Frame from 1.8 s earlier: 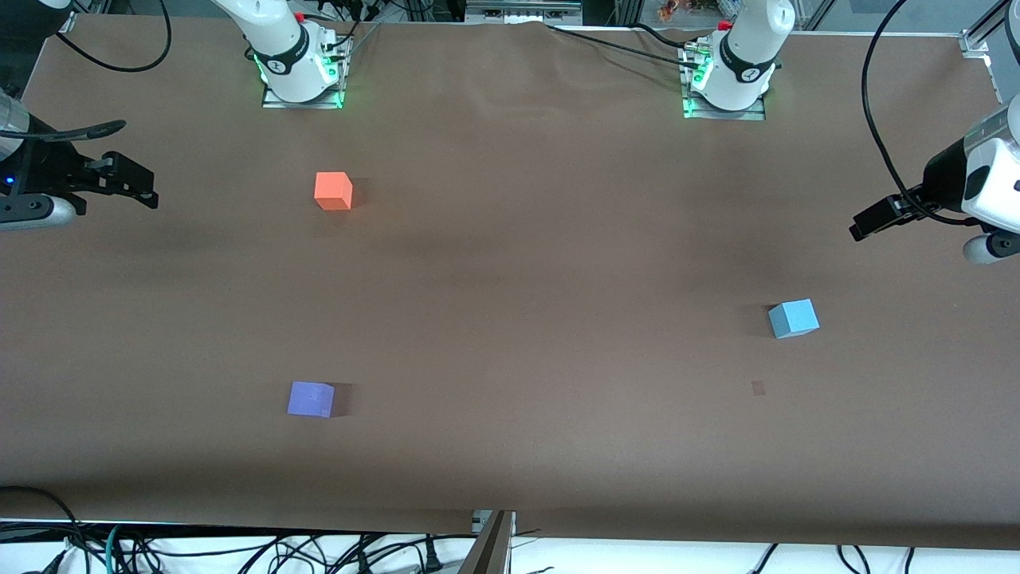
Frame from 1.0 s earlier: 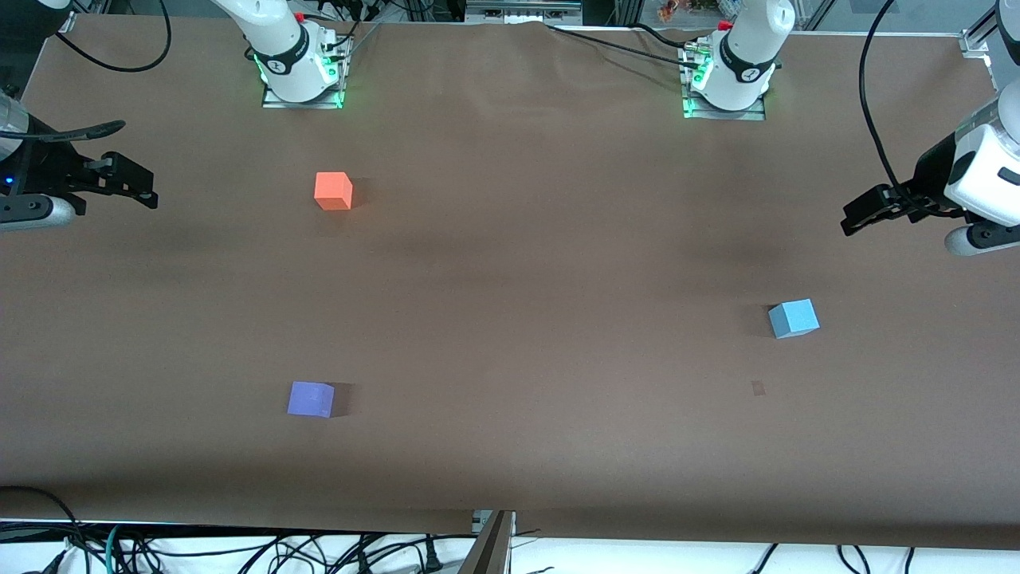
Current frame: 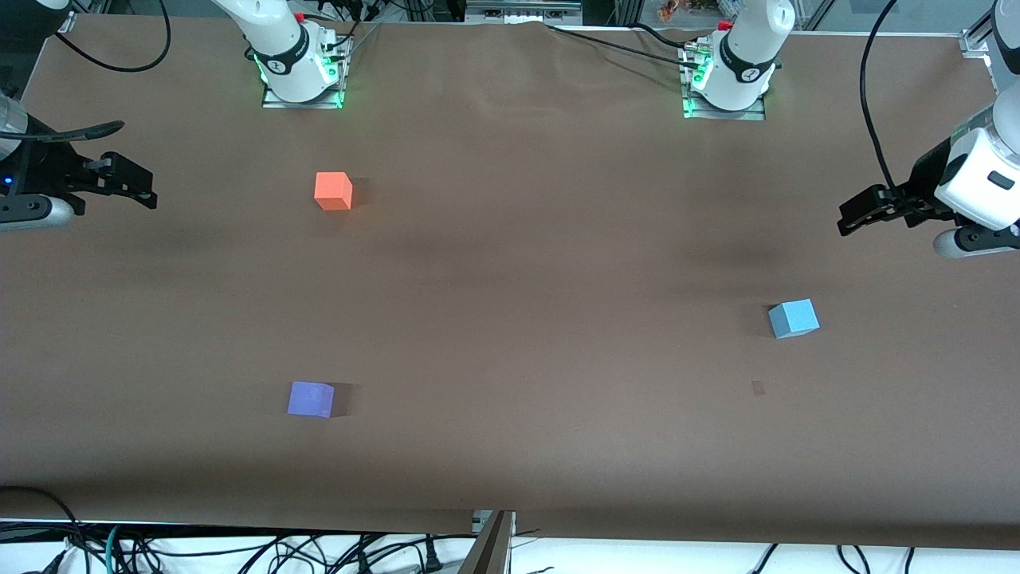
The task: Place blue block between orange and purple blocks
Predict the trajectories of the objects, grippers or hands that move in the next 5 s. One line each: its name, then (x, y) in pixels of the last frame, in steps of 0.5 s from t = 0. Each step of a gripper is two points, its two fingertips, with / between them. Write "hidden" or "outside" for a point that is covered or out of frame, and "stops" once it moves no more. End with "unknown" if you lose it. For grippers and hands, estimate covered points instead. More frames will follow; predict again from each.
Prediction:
light blue block: (794, 319) (794, 319) (794, 319) (794, 319) (794, 319) (794, 319) (786, 319) (720, 323) (654, 327) (606, 327) (565, 324)
robot's left gripper: (842, 229)/(903, 221) (842, 229)/(903, 221) (841, 230)/(902, 221) (808, 266)/(861, 256) (800, 312)/(848, 305) (784, 317)/(826, 310) (776, 318)/(816, 312) (780, 318)/(805, 317) (688, 323)/(715, 330) (514, 304)/(539, 304) (494, 319)/(530, 316)
robot's right gripper: (86, 208)/(151, 202) (86, 208)/(151, 202) (86, 208)/(151, 202) (86, 208)/(151, 203) (86, 208)/(151, 203) (85, 208)/(151, 203) (84, 208)/(149, 203) (84, 208)/(149, 203) (85, 209)/(150, 204) (112, 239)/(173, 234) (146, 265)/(202, 259)

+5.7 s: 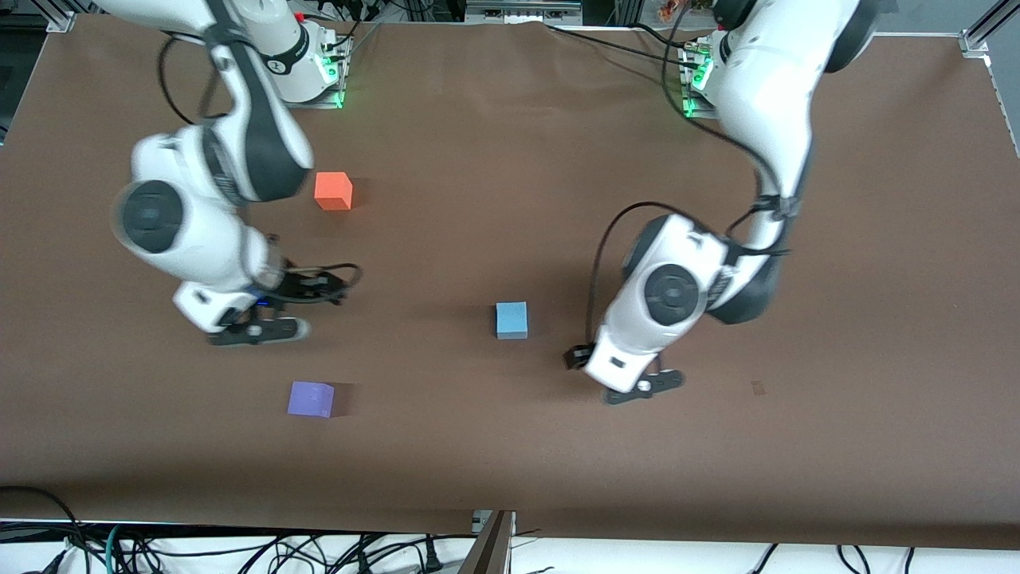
light blue block: (512, 320) (512, 320) (512, 320) (512, 321) (513, 322) (513, 322) (513, 322) (513, 322) (476, 321) (421, 319) (366, 318)
robot's left gripper: (580, 360)/(625, 349) (705, 294)/(763, 291) (783, 247)/(845, 241) (833, 225)/(892, 218) (859, 225)/(918, 217) (890, 234)/(950, 223) (893, 228)/(957, 222) (888, 231)/(955, 226) stops
robot's right gripper: (285, 305)/(336, 301) (397, 309)/(444, 307) (450, 315)/(495, 311) (478, 313)/(522, 307) (498, 314)/(540, 307) (492, 319)/(535, 312) (490, 320)/(532, 314) (492, 322)/(533, 316) (500, 327)/(526, 323) (462, 337)/(490, 336) (361, 319)/(389, 321)

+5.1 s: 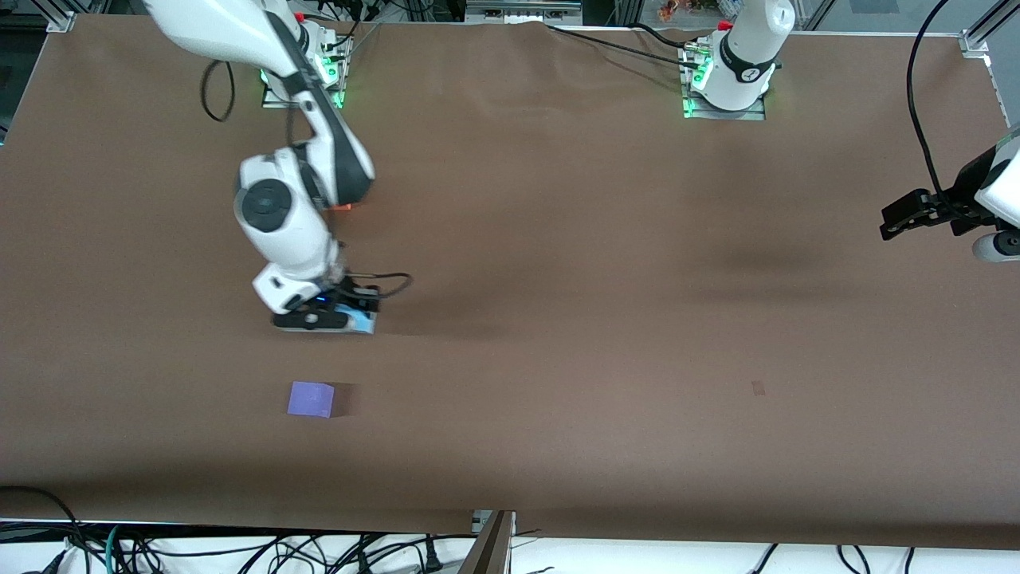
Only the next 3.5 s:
light blue block: (355, 317) (331, 293) (318, 284) (324, 290) stops
robot's right gripper: (338, 314)/(365, 315) (299, 281)/(325, 279) (302, 284)/(327, 282) (304, 291)/(329, 289) (256, 270)/(304, 264) (193, 233)/(250, 225) (140, 221)/(205, 217) (90, 199)/(160, 193)

